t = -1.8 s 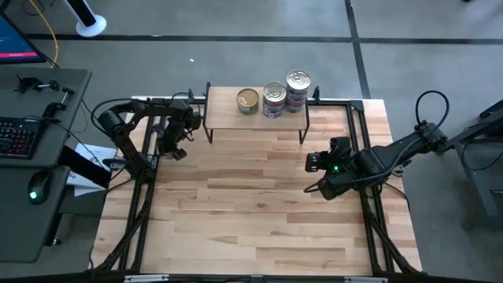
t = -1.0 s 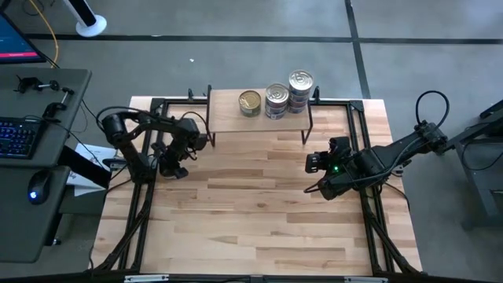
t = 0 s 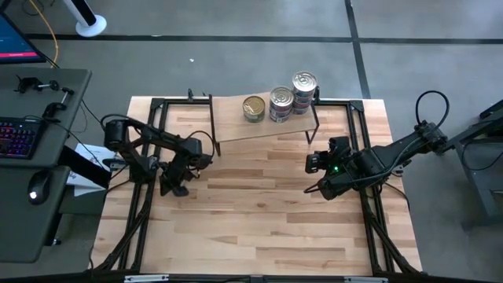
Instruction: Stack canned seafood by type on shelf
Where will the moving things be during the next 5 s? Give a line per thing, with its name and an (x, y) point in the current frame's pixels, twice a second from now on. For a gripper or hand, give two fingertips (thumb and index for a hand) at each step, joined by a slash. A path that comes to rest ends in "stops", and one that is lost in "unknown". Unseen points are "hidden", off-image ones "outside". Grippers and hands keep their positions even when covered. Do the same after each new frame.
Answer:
blue-labelled silver can: (171, 181) (171, 180) (171, 180) hidden hidden hidden hidden (245, 204) (254, 206) stops
robot's left gripper: (161, 195)/(161, 195) (171, 182)/(171, 182) (175, 175)/(175, 175) (177, 175)/(177, 175) (181, 175)/(181, 175) (177, 177)/(177, 177) (192, 179)/(192, 179) (241, 203)/(241, 203) (249, 210)/(249, 210) (245, 206)/(245, 206) (245, 206)/(245, 206)
robot's right gripper: (316, 152)/(316, 152) (316, 151)/(316, 151) (316, 151)/(316, 151) (316, 152)/(316, 152) (317, 157)/(317, 157) (317, 160)/(317, 160) (310, 174)/(310, 174) (307, 182)/(307, 182) (298, 200)/(298, 200) (278, 207)/(278, 207) (268, 204)/(268, 204)

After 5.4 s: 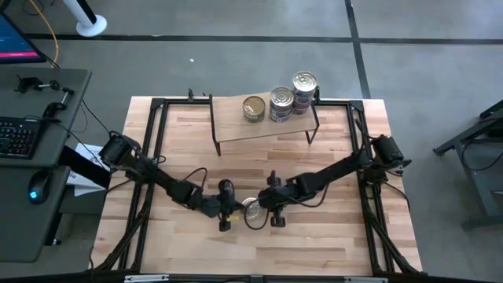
blue-labelled silver can: (251, 208) (244, 216) (241, 218) (241, 217) (245, 216) (249, 214) (247, 213) (246, 212) (250, 203) (268, 161) (289, 123)
robot's left gripper: (243, 207)/(243, 207) (233, 216)/(233, 216) (219, 224)/(219, 224) (231, 224)/(231, 224) (238, 223)/(238, 223) (243, 228)/(243, 228) (216, 203)/(216, 203) (212, 201)/(212, 201) (215, 193)/(215, 193) (221, 182)/(221, 182) (222, 180)/(222, 180)
robot's right gripper: (263, 206)/(263, 206) (252, 210)/(252, 210) (262, 217)/(262, 217) (264, 218)/(264, 218) (266, 214)/(266, 214) (263, 214)/(264, 213) (246, 218)/(249, 202) (248, 221)/(252, 205) (247, 216)/(250, 208) (268, 167)/(273, 160) (296, 135)/(300, 134)

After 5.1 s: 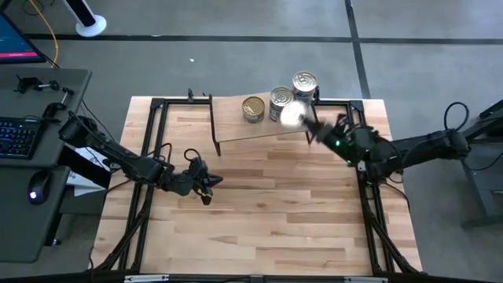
blue-labelled silver can: (293, 116) (288, 91) (280, 93) stops
robot's right gripper: (297, 122)/(299, 123) (293, 94)/(295, 98) (285, 91)/(288, 97) (280, 90)/(284, 99) (274, 94)/(280, 103) (278, 94)/(282, 104) (277, 95)/(281, 105) (280, 91)/(283, 102) (284, 87)/(287, 100) (277, 92)/(279, 105) (278, 91)/(280, 105)

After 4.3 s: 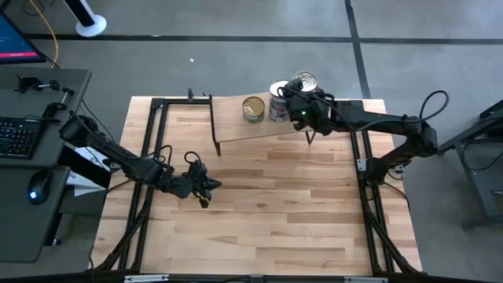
robot's left gripper: (221, 184)/(221, 184) (221, 185)/(221, 185) (221, 185)/(221, 185) (221, 185)/(221, 185) (221, 186)/(221, 186) (222, 202)/(222, 202) (216, 165)/(216, 165) (204, 148)/(204, 148) (200, 157)/(200, 157) stops
robot's right gripper: (283, 89)/(286, 101) (278, 91)/(279, 105) (285, 90)/(288, 105) (279, 92)/(282, 107) (278, 92)/(281, 106) (278, 150)/(290, 144) (287, 175)/(298, 165) (286, 174)/(297, 165) (317, 179)/(318, 178) (306, 172)/(306, 172) (310, 164)/(310, 164)

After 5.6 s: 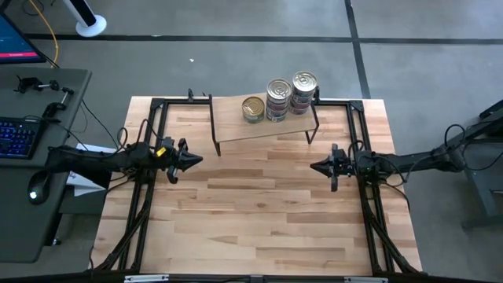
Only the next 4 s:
human hand: outside outside outside outside outside outside (4, 201)/(22, 190) (11, 197)/(27, 184) (19, 191)/(33, 176)
robot's left gripper: (203, 159)/(203, 159) (192, 151)/(192, 151) (193, 154)/(193, 154) (199, 160)/(199, 160) stops
robot's right gripper: (310, 166)/(310, 166) (317, 158)/(317, 158) stops

